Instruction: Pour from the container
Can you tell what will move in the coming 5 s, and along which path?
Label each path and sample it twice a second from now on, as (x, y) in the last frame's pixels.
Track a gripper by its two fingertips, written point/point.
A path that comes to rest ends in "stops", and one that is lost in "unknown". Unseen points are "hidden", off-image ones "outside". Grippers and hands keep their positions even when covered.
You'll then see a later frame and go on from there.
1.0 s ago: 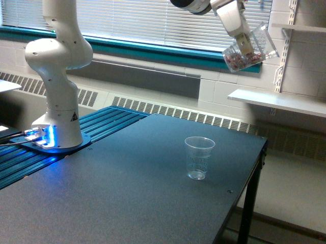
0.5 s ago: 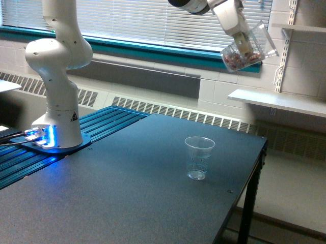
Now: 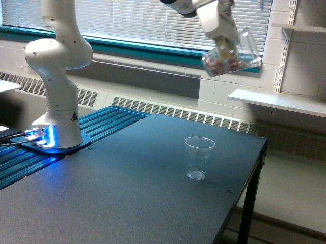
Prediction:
clear plastic container: (232, 54) (210, 69) (192, 87) (176, 103) (173, 110) (176, 112) (175, 115) (176, 117) (177, 116) (179, 114) (180, 113)
red and white candies: (223, 66) (201, 79) (184, 95) (169, 108) (167, 115) (172, 118) (173, 122) (177, 135) (182, 145) (187, 148) (192, 150)
white robot gripper: (226, 60)/(235, 57) (201, 74)/(213, 73) (184, 91)/(196, 90) (169, 106)/(179, 104) (165, 113)/(175, 110) (168, 114)/(178, 111) (168, 117)/(177, 114) (168, 119)/(177, 115) (169, 118)/(178, 115) (170, 117)/(180, 114) (171, 115)/(181, 112)

